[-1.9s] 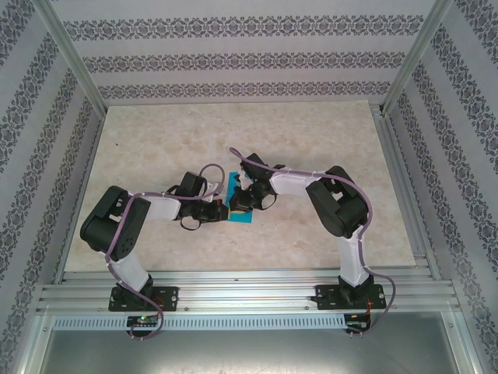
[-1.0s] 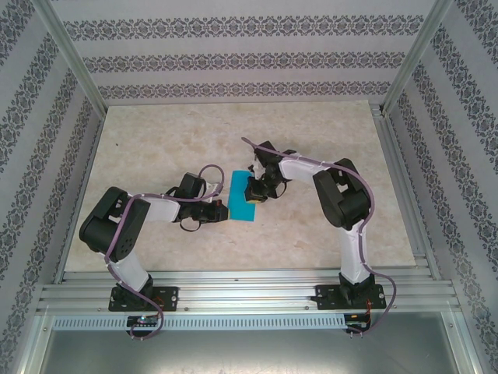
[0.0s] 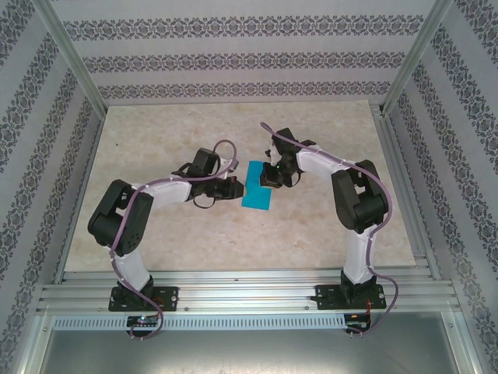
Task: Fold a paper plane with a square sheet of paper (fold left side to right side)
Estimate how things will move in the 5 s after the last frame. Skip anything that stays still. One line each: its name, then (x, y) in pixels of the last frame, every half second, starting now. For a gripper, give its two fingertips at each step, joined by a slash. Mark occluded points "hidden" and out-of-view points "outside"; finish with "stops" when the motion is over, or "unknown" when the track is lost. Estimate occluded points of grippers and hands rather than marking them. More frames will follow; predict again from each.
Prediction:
blue sheet of paper: (258, 185) (258, 185) (258, 185) (258, 185) (258, 185) (258, 185) (258, 185) (260, 183) (260, 182) (260, 182) (256, 148)
robot's left gripper: (245, 194)/(245, 194) (250, 204)/(250, 204) (250, 204)/(250, 204) (250, 204)/(251, 204) (248, 204)/(250, 204) (243, 179)/(251, 179) (249, 186)/(251, 186) (250, 181)/(250, 181) (250, 181)/(250, 181) (234, 183)/(242, 183) (210, 164)/(222, 164)
robot's right gripper: (261, 186)/(263, 186) (256, 191)/(257, 191) (255, 194)/(256, 195) (267, 189)/(268, 189) (281, 177)/(286, 178) (279, 187)/(287, 190) (279, 190)/(288, 194) (270, 182)/(278, 189) (260, 177)/(264, 181) (263, 181)/(263, 181) (261, 149)/(261, 149)

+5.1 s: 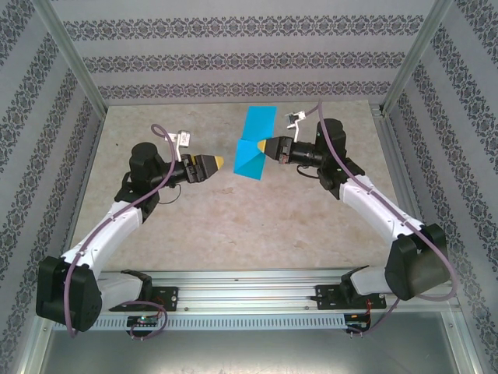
blue sheet of paper: (255, 142) (238, 139) (240, 141) (232, 167) (230, 190) (231, 199) stops
robot's left gripper: (212, 161)/(223, 161) (225, 160)/(228, 160) (226, 161)/(226, 161) (218, 177)/(219, 177) (221, 196)/(222, 196) (241, 197)/(253, 205) (199, 192)/(216, 189) (207, 196)/(221, 191) (208, 201)/(223, 196) (214, 199)/(227, 194) (220, 195)/(233, 191)
robot's right gripper: (258, 147)/(258, 147) (243, 148)/(243, 148) (245, 147)/(245, 147) (298, 150)/(307, 152) (328, 175)/(340, 180) (321, 184)/(330, 188) (258, 187)/(264, 191) (239, 181)/(245, 184) (241, 185)/(247, 187) stops

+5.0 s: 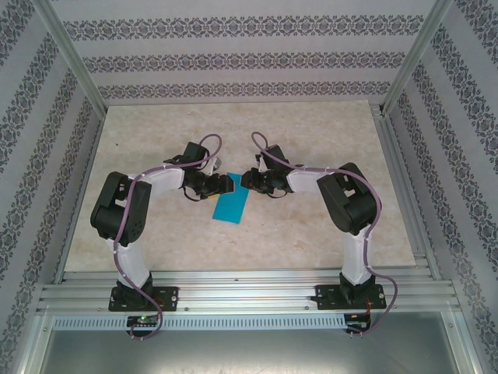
blue sheet of paper: (232, 198) (240, 196) (240, 196) (241, 195) (242, 194) (243, 193) (243, 192) (243, 192) (244, 196) stops
robot's left gripper: (220, 195)/(233, 191) (216, 192)/(230, 188) (223, 199)/(235, 194) (227, 195)/(239, 191) (230, 195)/(239, 192) (230, 192)/(238, 189) (233, 188)/(240, 184) (235, 190)/(235, 190) (234, 194)/(235, 193) stops
robot's right gripper: (242, 184)/(248, 186) (244, 177)/(249, 179) (244, 177)/(249, 179) (244, 177)/(249, 179) (244, 177)/(249, 179) (244, 177)/(249, 179) (243, 177)/(249, 179) (251, 174)/(259, 176) (238, 219)/(251, 210) (230, 220)/(241, 210) (238, 217)/(238, 217)

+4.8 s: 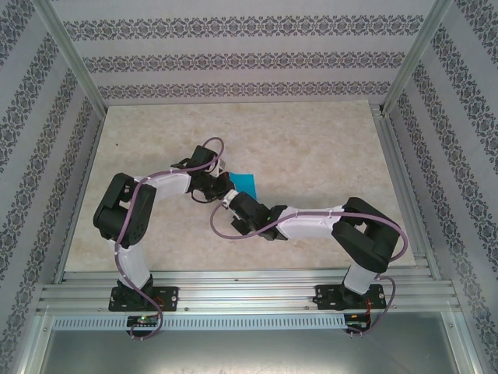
robot's left gripper: (235, 194)/(235, 194) (225, 185)/(233, 182) (237, 186)/(241, 185) (241, 186)/(243, 185) (241, 186)/(243, 186) (241, 186)/(243, 186) (241, 186)/(243, 186) (241, 186)/(243, 186) (241, 186)/(243, 186) (241, 186)/(244, 185) (229, 175)/(237, 172)
robot's right gripper: (238, 216)/(238, 215) (238, 217)/(238, 217) (238, 216)/(238, 216) (239, 207)/(239, 207) (244, 204)/(244, 204) stops

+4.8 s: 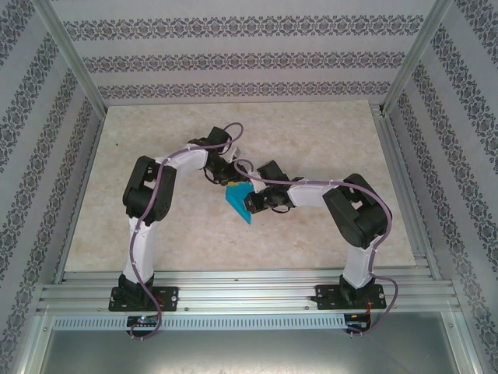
robot's left gripper: (238, 184)/(245, 182) (219, 175)/(224, 173) (234, 193)/(238, 191) (235, 198)/(239, 196) stops
robot's right gripper: (246, 207)/(246, 207) (245, 207)/(245, 207) (243, 207)/(243, 207) (243, 207)/(243, 207) (242, 207)/(244, 207) (241, 203)/(247, 202) (240, 212)/(245, 212) (232, 215)/(236, 215) (235, 218)/(239, 218) stops

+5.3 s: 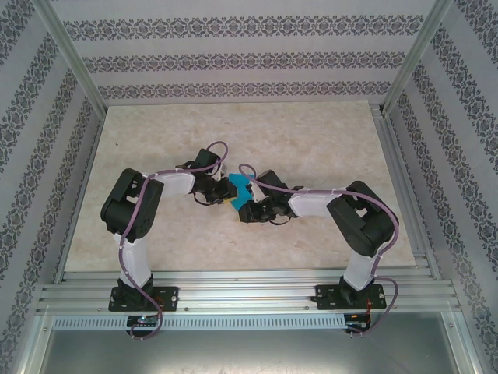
robot's left gripper: (233, 199)/(236, 197) (231, 195)/(236, 193) (235, 201)/(236, 201) (240, 206)/(240, 205) (238, 207)/(239, 207) (237, 205)/(239, 205) (231, 198)/(233, 197) (217, 185)/(219, 184) (227, 183)/(228, 183) (232, 197)/(233, 197) (232, 197)/(233, 197)
robot's right gripper: (240, 219)/(245, 219) (242, 219)/(245, 219) (243, 219)/(245, 219) (243, 219)/(245, 219) (243, 219)/(245, 219) (243, 219)/(245, 219) (242, 217)/(243, 218) (242, 217)/(243, 218) (241, 217)/(243, 217) (241, 216)/(243, 217) (238, 209)/(239, 210)

